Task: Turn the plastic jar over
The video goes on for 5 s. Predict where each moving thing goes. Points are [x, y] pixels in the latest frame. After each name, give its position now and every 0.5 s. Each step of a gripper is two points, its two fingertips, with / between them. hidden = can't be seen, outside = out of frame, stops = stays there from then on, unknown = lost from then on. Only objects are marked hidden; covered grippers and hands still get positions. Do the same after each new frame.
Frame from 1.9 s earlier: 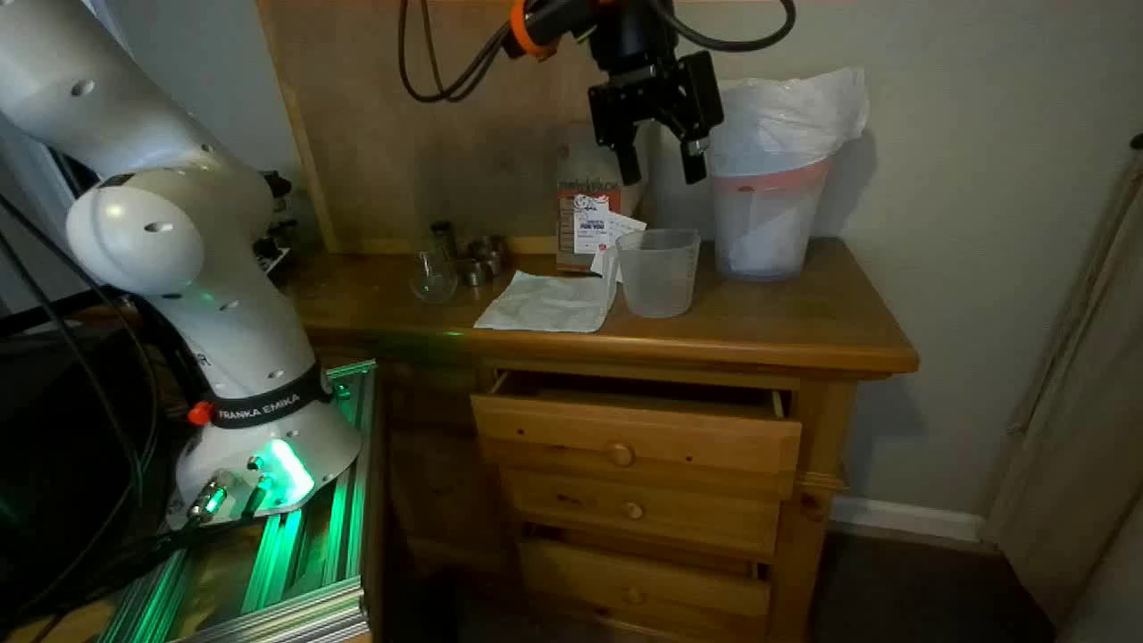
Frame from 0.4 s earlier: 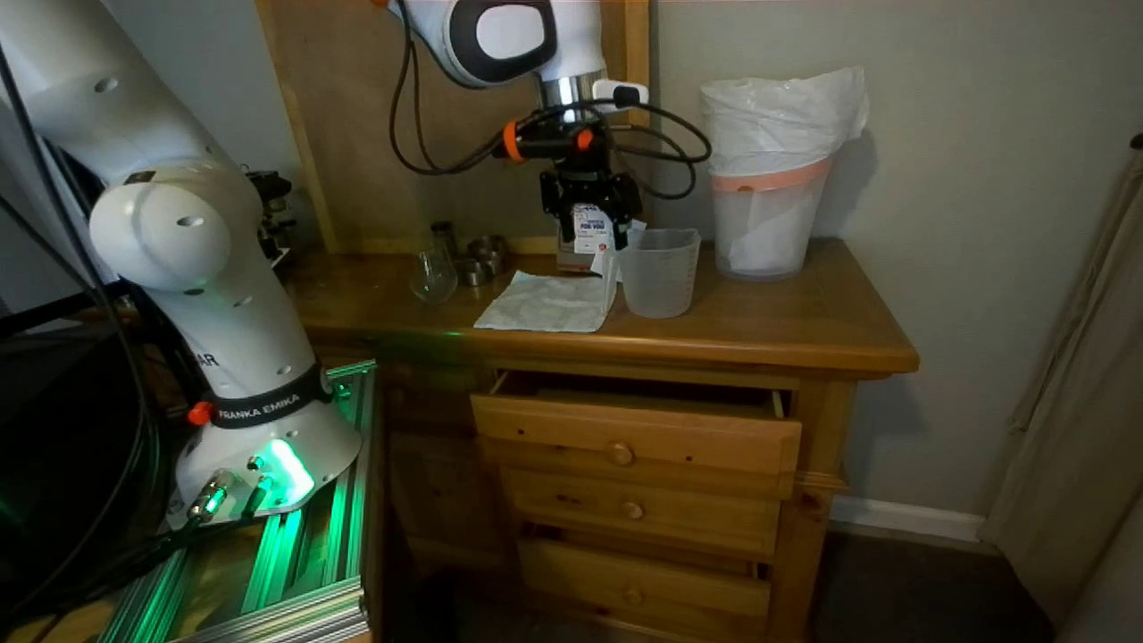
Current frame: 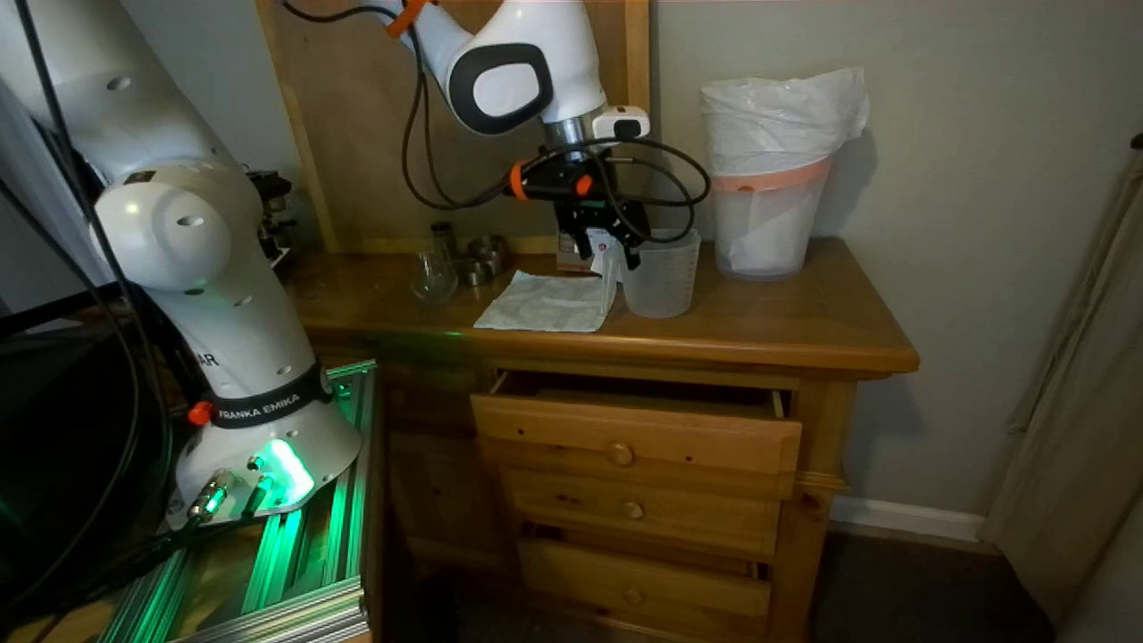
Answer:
clear plastic measuring jug: [655, 273] [656, 273] [661, 273] [661, 274] [661, 275] [662, 276] [668, 275] [676, 273] [687, 276] [698, 279] [698, 279]
gripper: [634, 266]/[590, 258] [642, 274]/[612, 266] [638, 274]/[627, 272] [648, 264]/[647, 264] [666, 247]/[666, 247] [677, 247]/[677, 247] [700, 229]/[676, 244] [715, 206]/[668, 236] [709, 215]/[661, 237] [712, 200]/[671, 215] [716, 198]/[676, 211]

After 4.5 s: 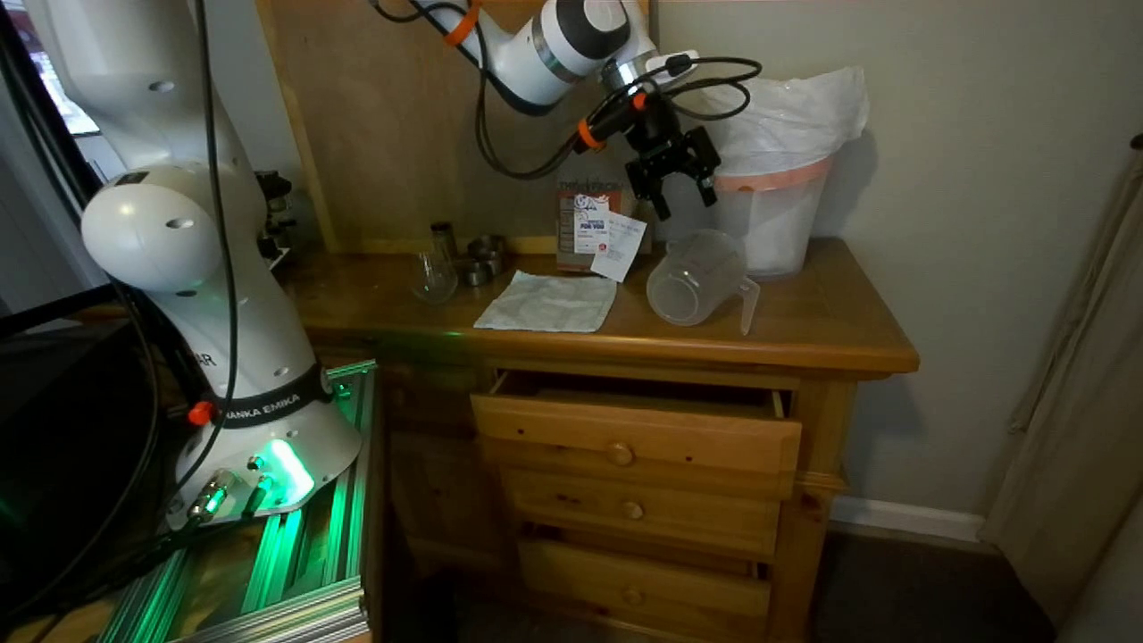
gripper: [712, 202]/[670, 217] [716, 198]/[677, 211] [710, 206]/[675, 213] [712, 212]/[684, 213] [711, 220]/[688, 218] [712, 225]/[692, 218] [709, 227]/[690, 216] [716, 227]/[685, 212] [737, 247]/[693, 233] [744, 261]/[699, 246] [753, 295]/[703, 276]

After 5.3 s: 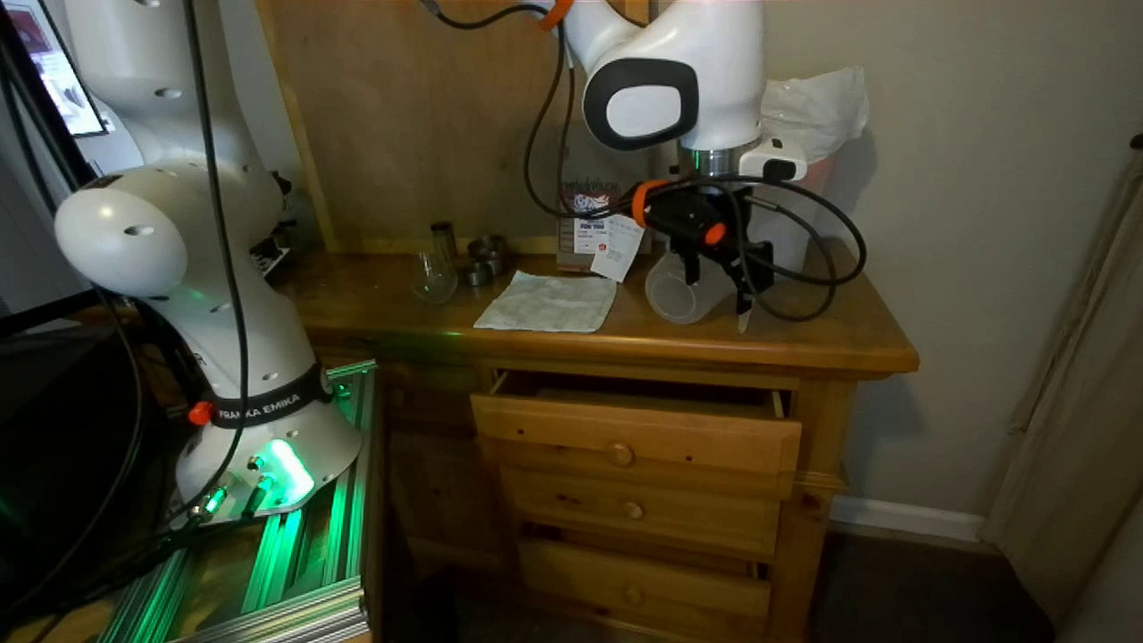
gripper: [743, 309]/[696, 284] [725, 307]/[682, 277] [721, 305]/[678, 274] [748, 307]/[700, 280] [772, 313]/[719, 290] [758, 316]/[708, 293] [749, 323]/[713, 306] [735, 320]/[726, 316] [732, 317]/[730, 317] [710, 304]/[709, 303] [737, 304]/[715, 293]

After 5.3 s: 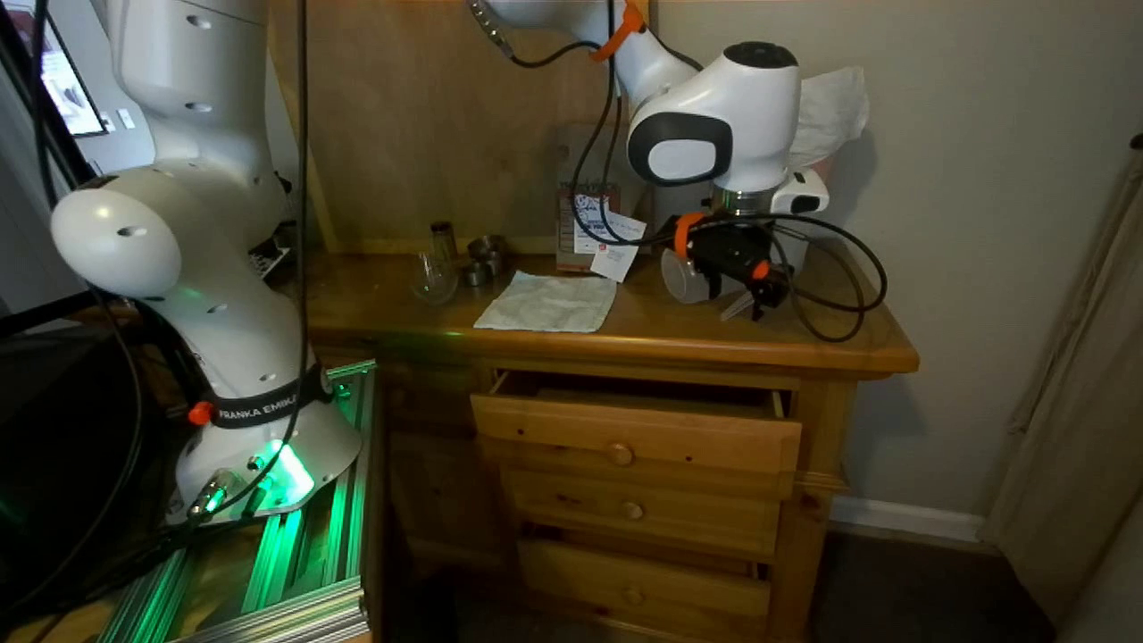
clear plastic measuring jug: [711, 266] [711, 266] [711, 266] [711, 266] [697, 262] [697, 269] [691, 286] [698, 291] [722, 286] [727, 276] [727, 271]
gripper: [757, 317]/[717, 298] [760, 322]/[720, 304] [745, 320]/[731, 314] [737, 320]/[731, 317] [697, 292]/[692, 287] [674, 268]/[671, 262] [669, 260]/[667, 255] [689, 282]/[676, 254] [719, 288]/[693, 245] [720, 277]/[692, 238] [738, 266]/[707, 230]

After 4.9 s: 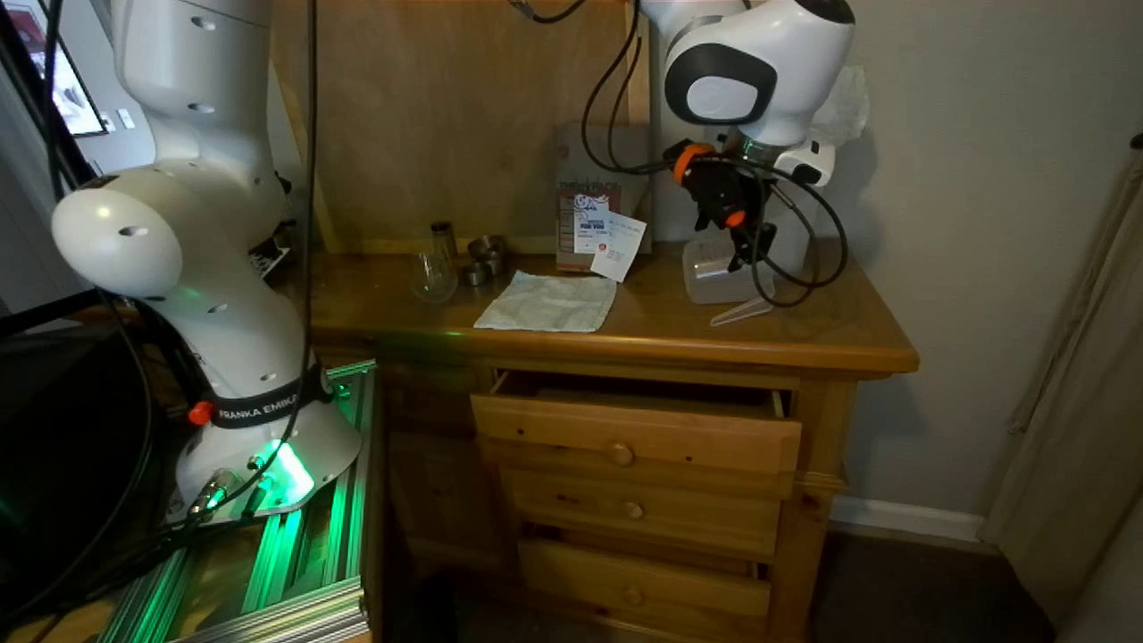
clear plastic measuring jug: [727, 271] [727, 271] [727, 271] [727, 271] [727, 271] [724, 271] [707, 271] [695, 266] [684, 252] [680, 237] [682, 227]
gripper: [732, 270]/[702, 233] [748, 273]/[713, 238] [751, 313]/[709, 281] [768, 320]/[722, 292] [761, 318]/[729, 300] [752, 320]/[738, 312] [740, 310]/[733, 305] [711, 285]/[707, 282] [690, 273]/[688, 269] [674, 258]/[674, 253] [662, 261]/[663, 256]

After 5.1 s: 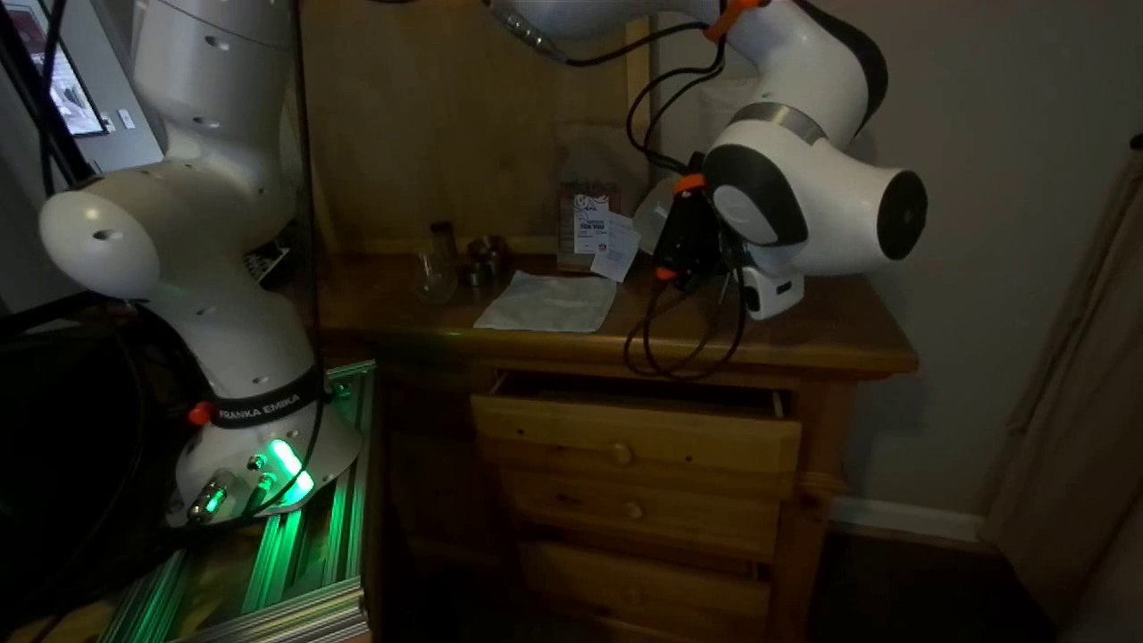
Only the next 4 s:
clear plastic measuring jug: [684, 225] [701, 233] [704, 239] [711, 267] [718, 277] stops
gripper: [661, 259]/[663, 255] [672, 260]/[675, 256] [678, 262]/[682, 258] [678, 274]/[682, 271] [673, 282]/[691, 268] [676, 288]/[716, 255] [704, 271]/[743, 227] [722, 253]/[744, 205] [738, 233]/[738, 186]

